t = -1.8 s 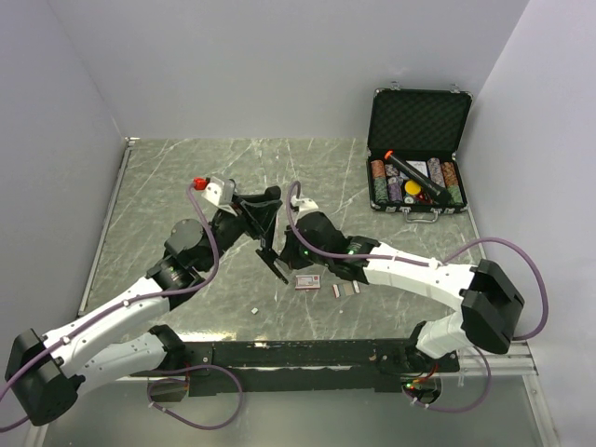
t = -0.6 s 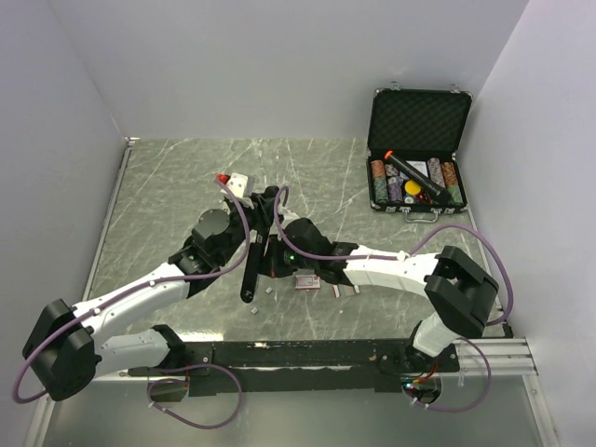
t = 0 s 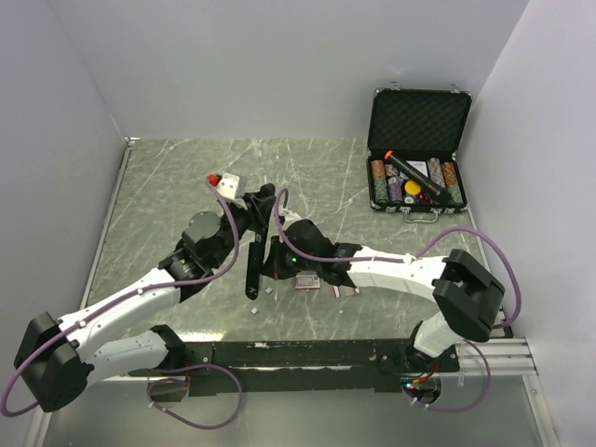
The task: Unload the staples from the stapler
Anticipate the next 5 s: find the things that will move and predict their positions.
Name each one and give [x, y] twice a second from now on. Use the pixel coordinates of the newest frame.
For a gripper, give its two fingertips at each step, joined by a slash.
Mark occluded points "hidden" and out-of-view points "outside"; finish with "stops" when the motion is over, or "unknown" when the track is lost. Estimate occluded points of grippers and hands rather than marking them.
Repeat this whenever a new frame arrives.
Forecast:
black stapler: [258, 242] [260, 225] [258, 223] [258, 226] [264, 228] [270, 231] [267, 222] [259, 207] stops
robot's left gripper: [265, 193]/[274, 196] [254, 189]/[263, 191] [251, 187]/[260, 190] [252, 191]/[261, 194] [257, 201]/[265, 204] [265, 211]/[273, 214] [273, 204]/[282, 207] [255, 188]/[263, 188] [252, 192]/[260, 193] [251, 187]/[267, 187] [247, 171]/[264, 170]
robot's right gripper: [261, 272]/[261, 272] [282, 254]/[282, 254] [294, 250]/[294, 250] [284, 260]/[284, 260] [289, 243]/[289, 243] [293, 226]/[293, 226] [307, 226]/[307, 226] [312, 246]/[312, 246] [310, 248]/[310, 248] [308, 252]/[313, 251] [301, 263]/[312, 259]

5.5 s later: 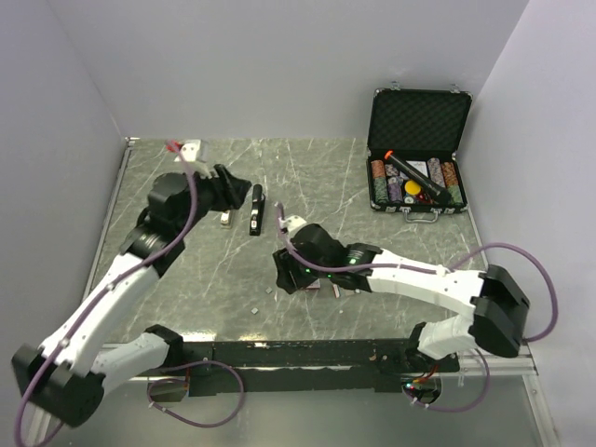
robot's left gripper: [231, 182]/[249, 183] [216, 214]/[234, 217] [211, 226]/[230, 229] [190, 225]/[210, 225] [184, 225]/[205, 224] stops
robot's right gripper: [277, 284]/[292, 274] [264, 293]/[278, 282] [263, 293]/[276, 283] [264, 293]/[275, 285] [266, 293]/[273, 287] [268, 290]/[272, 288] [277, 278]/[281, 276] [335, 276]/[339, 274] [349, 279]/[353, 278] [345, 282]/[349, 281] [347, 286]/[351, 286]

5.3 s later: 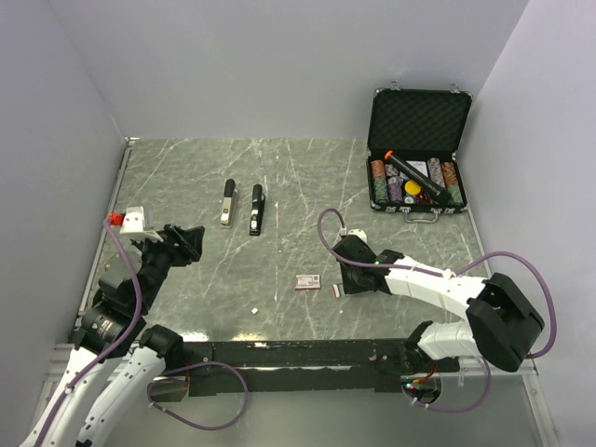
robot's right gripper: [347, 287]/[351, 286] [347, 287]/[351, 286] [341, 280]/[350, 279] [315, 280]/[327, 276] [282, 301]/[292, 293] [258, 308]/[268, 299] [249, 309]/[259, 300] [250, 312]/[259, 304] [250, 314]/[257, 307] [254, 310]/[258, 307] [263, 307]/[266, 304]

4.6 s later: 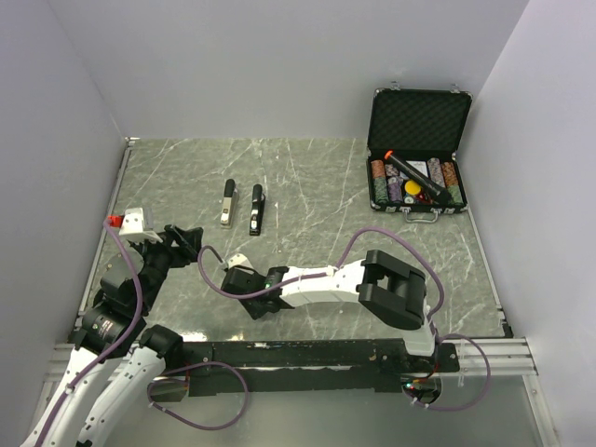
robot's left gripper: [176, 230]/[200, 228] [176, 230]/[200, 228] [176, 230]/[201, 227] [176, 230]/[201, 227] [177, 230]/[201, 227] [177, 230]/[202, 227] [177, 230]/[201, 227] [177, 230]/[201, 227] [177, 230]/[202, 227] [188, 230]/[211, 229] [217, 238]/[229, 238]
robot's right gripper: [255, 310]/[258, 307] [269, 306]/[272, 303] [312, 298]/[315, 296] [344, 287]/[347, 286] [346, 289]/[350, 288] [346, 288]/[349, 287] [347, 290]/[351, 289] [346, 290]/[352, 289] [345, 290]/[354, 288] [349, 283]/[360, 282] [358, 277]/[365, 278]

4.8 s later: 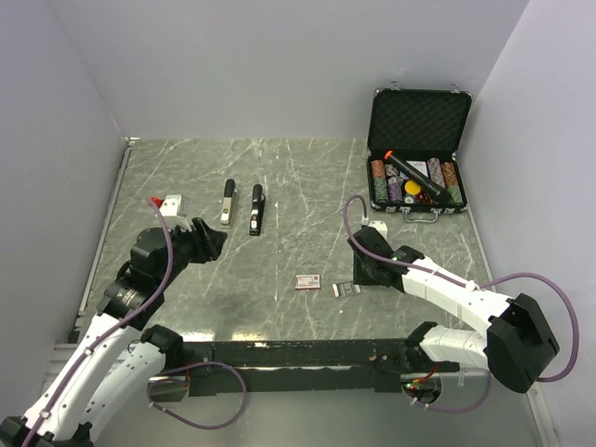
robot's left gripper: [210, 233]/[225, 234] [241, 252]/[248, 253] [261, 265]/[264, 265] [266, 270]/[270, 270] [269, 271]/[272, 272] stops

